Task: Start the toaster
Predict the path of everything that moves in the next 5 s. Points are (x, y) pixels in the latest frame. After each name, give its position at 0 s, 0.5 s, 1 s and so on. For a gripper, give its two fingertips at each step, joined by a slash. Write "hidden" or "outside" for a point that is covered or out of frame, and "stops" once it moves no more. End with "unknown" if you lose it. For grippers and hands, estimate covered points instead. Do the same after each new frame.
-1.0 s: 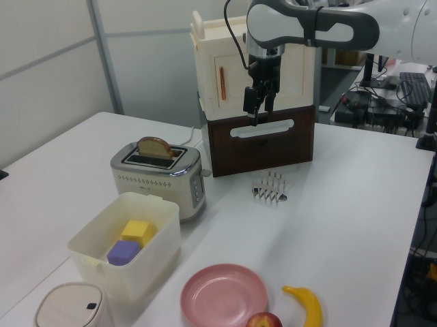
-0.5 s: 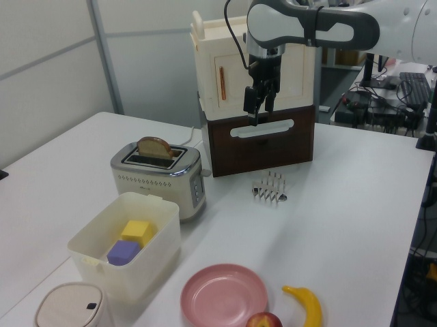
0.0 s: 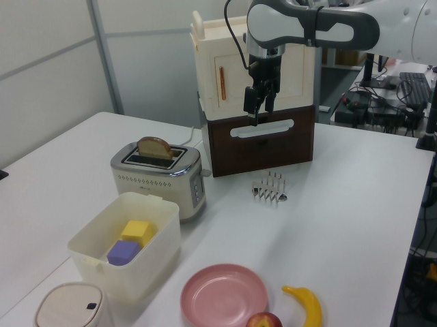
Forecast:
slice of bread: (156, 155) (156, 155) (156, 155) (156, 155) (156, 155) (156, 155) (156, 155) (156, 155) (156, 155) (157, 158) (158, 166)
toaster lever: (206, 173) (206, 173) (206, 173) (206, 173) (206, 173) (206, 173) (206, 173) (206, 173) (206, 173) (206, 176) (207, 183)
gripper: (268, 112)/(253, 125) (269, 112)/(255, 124) (268, 115)/(257, 125) (263, 123)/(262, 123) (251, 121)/(251, 121) (230, 132)/(230, 132) (217, 152)/(217, 152) (205, 168)/(205, 168) (202, 173)/(201, 173) (203, 175)/(203, 175) (213, 181)/(212, 181)

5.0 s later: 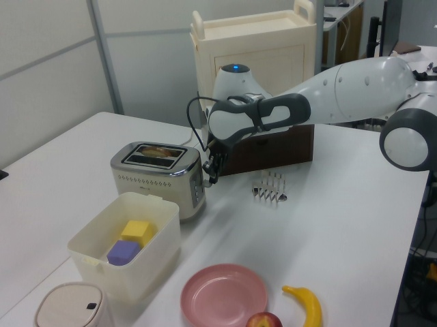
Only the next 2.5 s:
slice of bread: (158, 166) (160, 171) (156, 158) stops
toaster lever: (207, 183) (208, 190) (207, 176) stops
gripper: (212, 181)/(212, 181) (215, 188)/(215, 188) (218, 166)/(216, 168) (228, 133)/(220, 140) (245, 118)/(230, 131) (261, 124)/(246, 137)

